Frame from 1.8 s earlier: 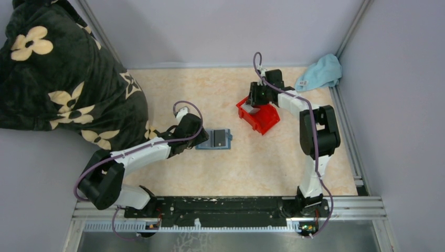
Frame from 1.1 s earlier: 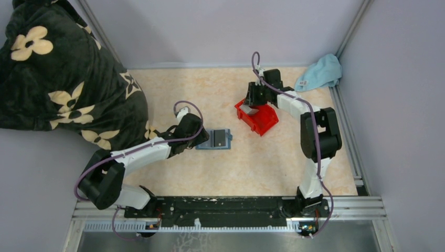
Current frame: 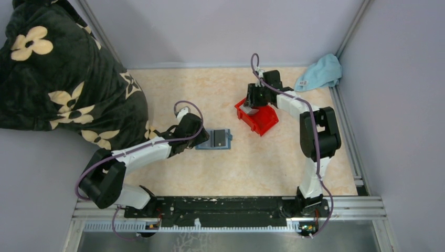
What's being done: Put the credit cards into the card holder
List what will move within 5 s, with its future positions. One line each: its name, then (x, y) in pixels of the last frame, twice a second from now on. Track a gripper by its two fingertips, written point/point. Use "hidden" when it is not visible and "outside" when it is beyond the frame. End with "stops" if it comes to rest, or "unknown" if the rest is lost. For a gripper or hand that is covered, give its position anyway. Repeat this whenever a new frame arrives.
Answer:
black credit card: hidden hidden hidden hidden hidden hidden (251, 103) (252, 102) (252, 103) (253, 101) (249, 114)
robot's left gripper: (199, 139)/(208, 134) (200, 138)/(208, 134) (200, 138)/(209, 134) (200, 138)/(209, 134) (201, 138)/(210, 134) (202, 138)/(210, 134) (202, 137)/(211, 133) (202, 138)/(211, 134) (203, 138)/(212, 134) (203, 133)/(213, 128) (208, 125)/(219, 123)
robot's right gripper: (244, 105)/(250, 105) (244, 106)/(247, 106) (243, 106)/(245, 106) (243, 106)/(245, 106) (243, 106)/(245, 106) (245, 106)/(246, 106) (248, 103)/(250, 102) (253, 102)/(254, 102) (252, 103)/(253, 103) (256, 102)/(256, 102) (249, 108)/(249, 108)

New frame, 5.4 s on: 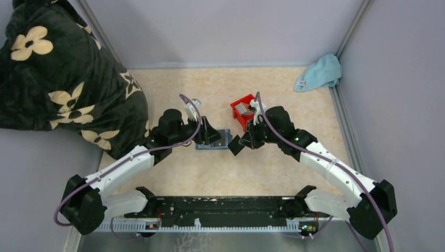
black credit card: (236, 145) (231, 146) (226, 145) (221, 144) (221, 137) (222, 134) (221, 134) (219, 135) (216, 135) stops
robot's left gripper: (216, 134)/(224, 136) (221, 142)/(225, 147) (224, 151)/(224, 151) (221, 143)/(221, 143) (219, 133)/(219, 133) (222, 133)/(222, 133) (217, 132)/(219, 130) (195, 132)/(199, 128) (190, 141)/(194, 137) stops
robot's right gripper: (239, 141)/(239, 141) (231, 146)/(231, 146) (227, 146)/(228, 146) (230, 141)/(235, 139) (229, 138)/(233, 136) (225, 134)/(228, 133) (223, 133)/(223, 133) (220, 127)/(220, 127) (218, 132)/(218, 132) stops

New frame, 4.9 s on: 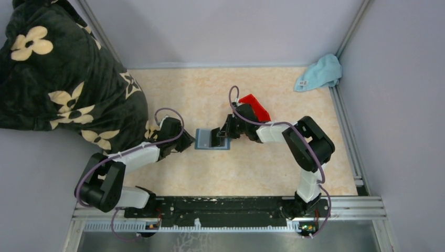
blue card holder: (213, 139) (212, 139) (211, 139) (211, 139) (211, 139) (211, 139) (212, 138) (212, 137) (213, 137) (218, 136) (222, 136)
robot's right gripper: (217, 135)/(218, 135) (216, 135)/(216, 135) (215, 134)/(215, 135) (216, 134)/(216, 134) (214, 136)/(214, 136) (212, 135)/(213, 135) (210, 136)/(211, 137) (210, 136)/(211, 136) (208, 135)/(212, 136) (209, 133)/(217, 135) (215, 133)/(221, 134)

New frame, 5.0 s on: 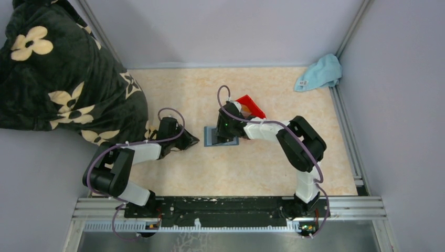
robot's left gripper: (197, 141)/(198, 140) (202, 142)/(203, 141) (205, 142)/(206, 141) stops
robot's right gripper: (215, 133)/(221, 134) (216, 132)/(225, 134) (215, 135)/(224, 136) (214, 135)/(222, 136) (215, 135)/(220, 135) (223, 145)/(224, 145) (223, 148)/(224, 148) (219, 144)/(219, 144) (219, 144)/(219, 144) (220, 139)/(221, 139) (228, 132)/(229, 132)

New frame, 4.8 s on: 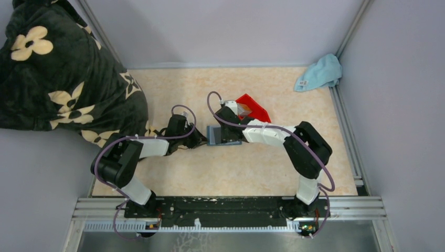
robot's right gripper: (226, 134)/(227, 134) (227, 135)/(227, 135) (225, 137)/(226, 137) (223, 137)/(224, 137) (223, 140)/(225, 140) (223, 142)/(224, 142) (223, 145)/(223, 145) (221, 145)/(221, 145) (216, 143)/(217, 143) (220, 141)/(223, 141) (230, 132)/(233, 132)

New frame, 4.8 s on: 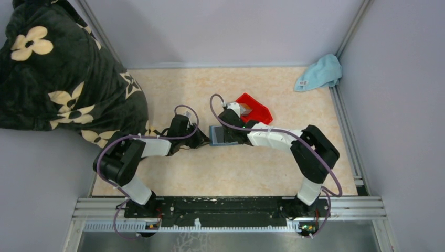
red plastic bin: (250, 112) (250, 112) (250, 112) (250, 112) (250, 112) (251, 112) (253, 110) (259, 100) (262, 94) stops
robot's right gripper: (228, 136)/(231, 135) (229, 135)/(231, 134) (227, 136)/(229, 135) (224, 137)/(225, 137) (222, 137)/(225, 136) (230, 131)/(237, 130) (234, 122)/(241, 121) (238, 112)/(244, 112) (241, 102)/(247, 102) (247, 119)/(254, 119) (249, 133)/(258, 133)

